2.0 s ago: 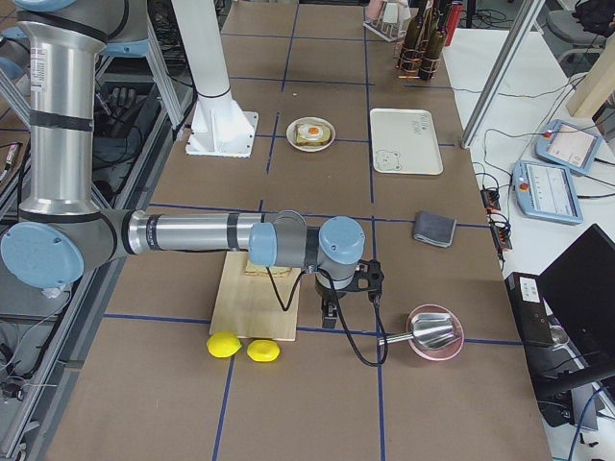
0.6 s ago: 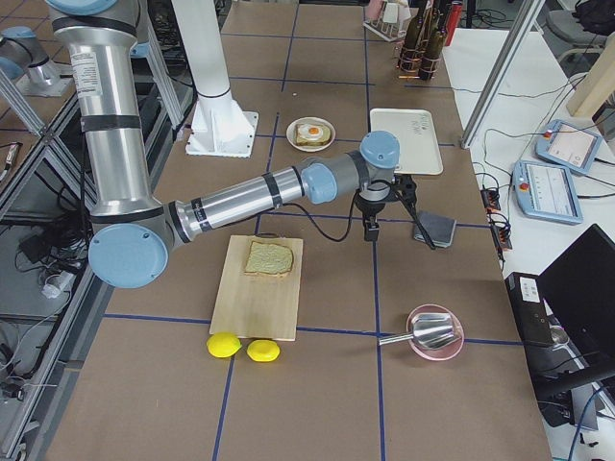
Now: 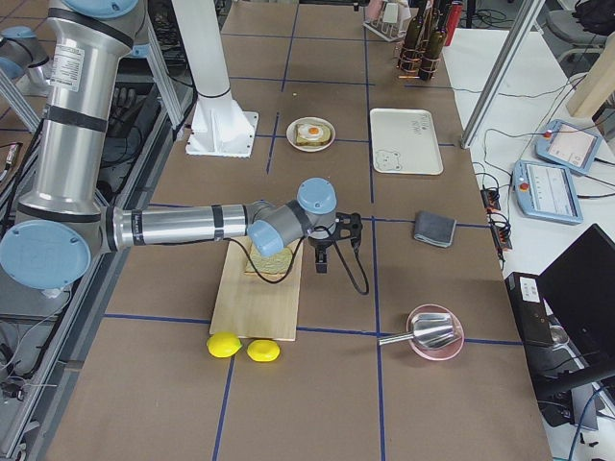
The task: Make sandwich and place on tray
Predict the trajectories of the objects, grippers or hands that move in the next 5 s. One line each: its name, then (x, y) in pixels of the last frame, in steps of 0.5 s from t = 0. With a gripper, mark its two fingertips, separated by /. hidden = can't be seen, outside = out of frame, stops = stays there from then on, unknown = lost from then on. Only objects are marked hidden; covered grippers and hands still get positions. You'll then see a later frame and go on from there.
plain bread slice: (269, 258) (269, 258) (269, 258) (269, 258) (269, 258) (269, 258) (269, 258) (269, 257) (269, 253) (274, 235) (282, 212)
robot's left gripper: (360, 4)/(355, 11) (353, 26)/(349, 31) (350, 36)/(346, 40) (350, 39)/(346, 42) stops
robot's right gripper: (324, 239)/(324, 266) (296, 246)/(292, 273) (280, 253)/(276, 280) (272, 260)/(268, 286) (271, 260)/(267, 286) (268, 257)/(264, 282) (264, 263)/(262, 279) (264, 265)/(263, 273) (265, 263)/(265, 266) (268, 253)/(268, 254) (278, 218)/(278, 219)

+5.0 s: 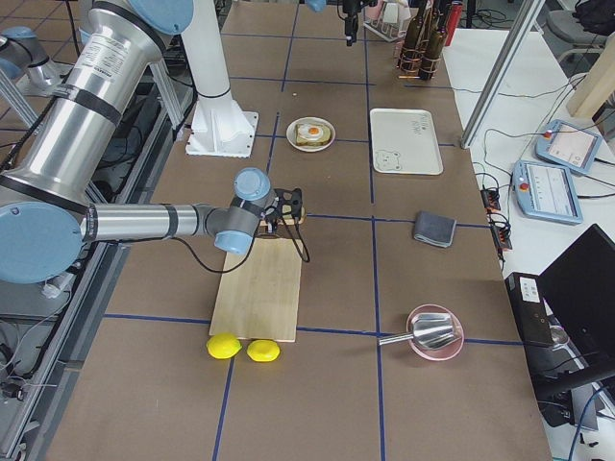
plain bread slice: (282, 212) (303, 164) (309, 142) (311, 125) (312, 126) (313, 130) (311, 132) stops
robot's left gripper: (352, 43)/(348, 46) (356, 45)/(351, 48) (363, 46)/(359, 49) (362, 53)/(359, 58) (356, 64)/(355, 69) (347, 74)/(347, 79) (331, 90)/(330, 95) (316, 106)/(316, 110) (309, 115)/(308, 119) stops
robot's right gripper: (278, 218)/(278, 219) (299, 174)/(299, 175) (316, 130)/(315, 131) (306, 124)/(305, 125) (307, 129)/(307, 130) (310, 127)/(309, 134) (319, 121)/(316, 141) (324, 132)/(323, 150) (329, 137)/(328, 155) stops

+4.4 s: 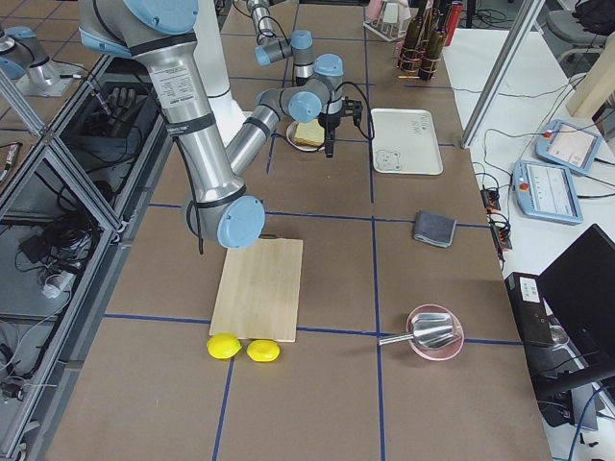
plain bread slice: (309, 133) (308, 133) (307, 133) (311, 132) (343, 125) (375, 118) (393, 119) (401, 124) (408, 130) stops
white plate with toast and fried egg: (310, 134) (309, 134) (308, 134) (312, 134) (342, 127) (372, 121) (388, 122) (395, 128) (403, 134) stops
robot's left gripper: (308, 117)/(307, 120) (308, 119)/(308, 120) (308, 120)/(308, 121) (310, 116)/(310, 116) (320, 106)/(320, 107) (350, 107)/(351, 107) (379, 108)/(380, 108) (383, 116)/(384, 116) (384, 120)/(385, 120) (370, 107)/(380, 110) (356, 82)/(363, 86)
robot's right gripper: (330, 138)/(329, 157) (330, 139)/(329, 157) (329, 138)/(329, 157) (330, 138)/(329, 157) (330, 145)/(330, 164) (332, 163)/(335, 184) (340, 207)/(347, 232) (342, 233)/(347, 260) (339, 238)/(344, 265) stops

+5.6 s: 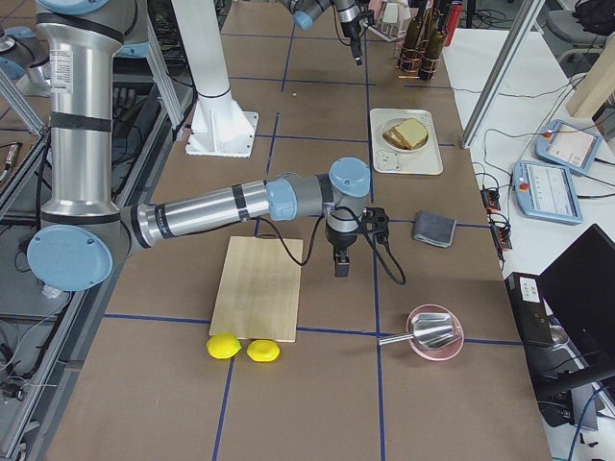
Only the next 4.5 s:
robot's left gripper: (360, 54)/(359, 63) (373, 23)/(370, 34) outside/(363, 9) outside/(350, 8) outside outside stops
robot's right gripper: (335, 246)/(338, 275) (331, 256)/(333, 286) (327, 270)/(329, 302) (326, 269)/(328, 302) (325, 273)/(326, 306) (323, 278)/(322, 311) (321, 283)/(319, 318) (316, 289)/(313, 324) stops

